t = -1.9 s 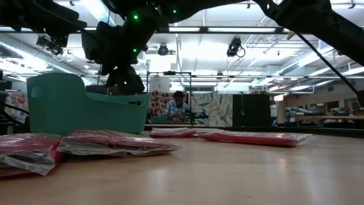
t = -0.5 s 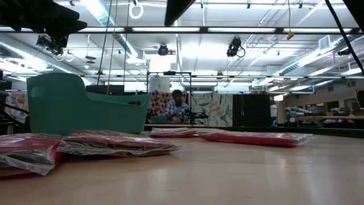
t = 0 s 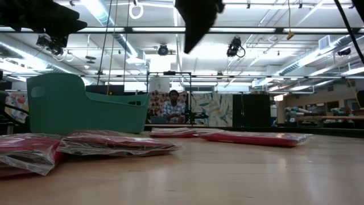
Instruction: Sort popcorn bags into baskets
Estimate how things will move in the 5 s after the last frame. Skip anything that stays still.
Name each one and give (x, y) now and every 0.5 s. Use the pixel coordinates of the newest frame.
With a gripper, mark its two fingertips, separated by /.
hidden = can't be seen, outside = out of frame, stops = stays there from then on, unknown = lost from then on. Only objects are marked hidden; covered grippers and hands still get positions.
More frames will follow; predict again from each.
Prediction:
red popcorn bag: (254, 138) (254, 138) (254, 138) (254, 138) (254, 138) (254, 138) (254, 138) (242, 132) (221, 122) (201, 112) (189, 106)
robot's left gripper: (85, 24)/(80, 17) (85, 25)/(80, 17) (85, 24)/(80, 17) (87, 26)/(82, 19) (86, 26)/(82, 19) (86, 26)/(82, 20) (86, 27)/(82, 20) (87, 27)/(82, 20) (87, 27)/(82, 20) (91, 25)/(84, 18) (113, 53)/(105, 48)
robot's right gripper: (187, 52)/(189, 49) (209, 32)/(212, 31) (227, 38)/(230, 41) (224, 73)/(226, 76) (231, 113)/(232, 111) (320, 132)/(300, 122) (320, 143)/(300, 128) (308, 147)/(299, 141) (282, 120)/(281, 120) (232, 91)/(232, 91) (217, 87)/(217, 87)

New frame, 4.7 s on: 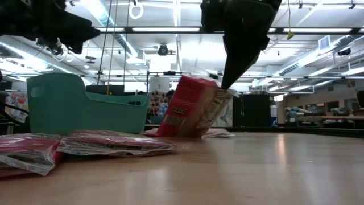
red popcorn bag: (193, 108) (186, 106) (179, 104) (174, 97) (169, 87) (156, 62) (112, 47) (85, 63) (90, 89) hidden hidden
robot's left gripper: (99, 32)/(93, 26) (120, 64)/(111, 60) (138, 68)/(130, 66) (159, 90)/(156, 96) (160, 94)/(160, 94) (150, 44)/(150, 44) (106, 34)/(106, 34) (89, 51)/(90, 51) (89, 79)/(90, 80) (114, 80)/(120, 84) (120, 58)/(124, 58)
robot's right gripper: (224, 89)/(224, 89) (212, 86)/(212, 86) (200, 82)/(201, 82) (192, 75)/(192, 75) (188, 71)/(189, 74) (200, 60)/(201, 59) (182, 65)/(182, 65) (179, 77)/(179, 77) (181, 113)/(180, 110) (187, 90)/(187, 89) (190, 91)/(190, 90)

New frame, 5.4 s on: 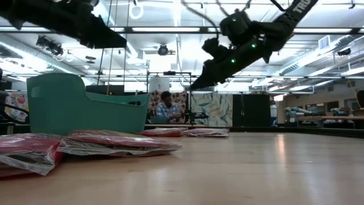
robot's left gripper: (125, 44)/(127, 42) (109, 36)/(108, 32) (104, 28)/(103, 24) (105, 33)/(104, 30) (104, 33)/(104, 31) stops
robot's right gripper: (188, 87)/(189, 87) (178, 64)/(180, 64) (174, 59)/(177, 61) (171, 66)/(174, 67) (155, 82)/(158, 82) (153, 82)/(156, 82) (157, 89)/(160, 88) (157, 89)/(159, 88) (154, 104)/(156, 103) (158, 106)/(162, 104) (158, 102)/(164, 98)

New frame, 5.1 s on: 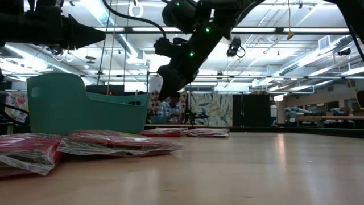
red popcorn bag: (163, 132) (163, 132) (163, 132) (162, 132) (158, 132) (157, 128) (159, 108) (148, 83) (129, 66) (107, 72) (102, 92)
robot's left gripper: (104, 36)/(105, 34) (104, 37)/(105, 35) (104, 38)/(105, 36) (104, 38)/(105, 36) (104, 38)/(105, 36) (104, 38)/(105, 36) (104, 38)/(105, 37) (104, 37)/(105, 35) (101, 27)/(101, 23) (91, 10)/(90, 3) (92, 11)/(90, 5)
robot's right gripper: (159, 99)/(165, 95) (164, 128)/(164, 119) (187, 131)/(178, 119) (178, 138)/(170, 125) (170, 137)/(168, 134) (163, 126)/(163, 126) (161, 91)/(161, 91) (160, 57)/(160, 57) (136, 17)/(136, 17) (116, 32)/(116, 32) (106, 63)/(106, 63)

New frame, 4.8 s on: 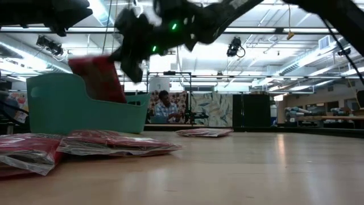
red popcorn bag: (100, 87) (100, 95) (97, 102) (97, 105) stops
red popcorn bag: (205, 133) (205, 133) (205, 133) (205, 133) (205, 133) (205, 133) (205, 133) (205, 133) (205, 131) (200, 122) (194, 115)
robot's left gripper: (91, 10)/(90, 3) (92, 13)/(90, 6) (92, 13)/(91, 7) (92, 14)/(91, 8) (92, 15)/(91, 9) (93, 16)/(91, 10) (93, 17)/(92, 12) (93, 17)/(92, 12) (93, 17)/(92, 12) (94, 24)/(92, 19) (100, 28)/(99, 23)
robot's right gripper: (108, 56)/(108, 56) (88, 65)/(89, 63) (98, 71)/(101, 63) (126, 67)/(129, 62) (187, 101)/(186, 95) (229, 129)/(226, 125) (234, 128)/(235, 128) (224, 127)/(226, 129) (223, 138)/(223, 138) (214, 115)/(214, 115) (200, 92)/(200, 92)

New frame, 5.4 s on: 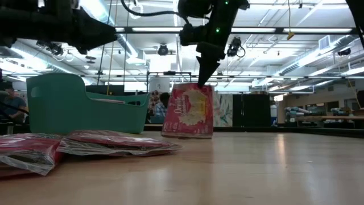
red popcorn bag: (189, 110) (187, 107) (186, 105) (184, 103) (183, 101) (183, 101) (184, 101) (184, 101) (184, 102) (182, 101) (179, 100)
robot's left gripper: (117, 36)/(117, 30) (140, 58)/(141, 51) (153, 74)/(157, 67) (157, 71)/(158, 62) (161, 63)/(160, 55) (160, 66)/(159, 58) (160, 66)/(159, 58) (160, 66)/(159, 58) (150, 62)/(148, 54) (149, 64)/(147, 55) (144, 67)/(144, 57)
robot's right gripper: (199, 87)/(199, 87) (193, 81)/(193, 81) (188, 70)/(188, 70) (185, 70)/(185, 70) (185, 70)/(185, 70) (187, 71)/(187, 71) (186, 71)/(186, 71) (186, 71)/(186, 71) (187, 71)/(187, 71) (187, 72)/(187, 72) (183, 70)/(183, 70)

